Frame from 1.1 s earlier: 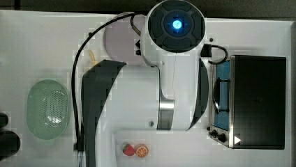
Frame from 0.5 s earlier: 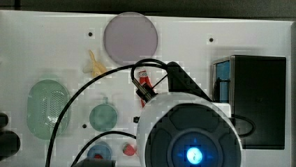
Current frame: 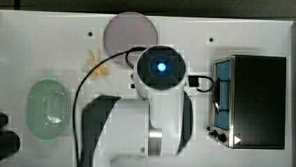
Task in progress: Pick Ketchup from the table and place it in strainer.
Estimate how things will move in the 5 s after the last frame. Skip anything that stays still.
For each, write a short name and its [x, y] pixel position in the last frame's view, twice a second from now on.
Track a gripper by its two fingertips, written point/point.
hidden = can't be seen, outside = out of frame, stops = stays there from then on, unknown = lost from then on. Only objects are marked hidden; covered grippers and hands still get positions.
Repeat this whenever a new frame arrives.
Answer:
red ketchup bottle: hidden hidden [146, 92] [146, 92] [145, 92] [147, 91] [149, 94] [125, 94] [86, 96] [55, 99] [41, 106]
gripper: [164, 102]/[142, 85] [163, 99]/[141, 95] [161, 93]/[139, 95] [160, 97]/[141, 99] [158, 101]/[144, 102] [159, 99]/[146, 100] [163, 103]/[145, 105] [135, 100]/[116, 104] [99, 105]/[80, 107] [62, 112]/[44, 113] [48, 121]/[31, 121]

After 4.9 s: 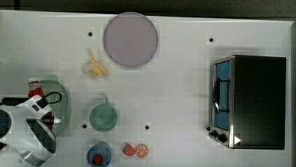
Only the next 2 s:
red ketchup bottle: [40, 106] [44, 106] [54, 108] stops
gripper: [48, 120]/[31, 120] [51, 122]/[32, 121] [56, 116]/[33, 112] [56, 105]/[30, 95] [91, 90]/[65, 68]

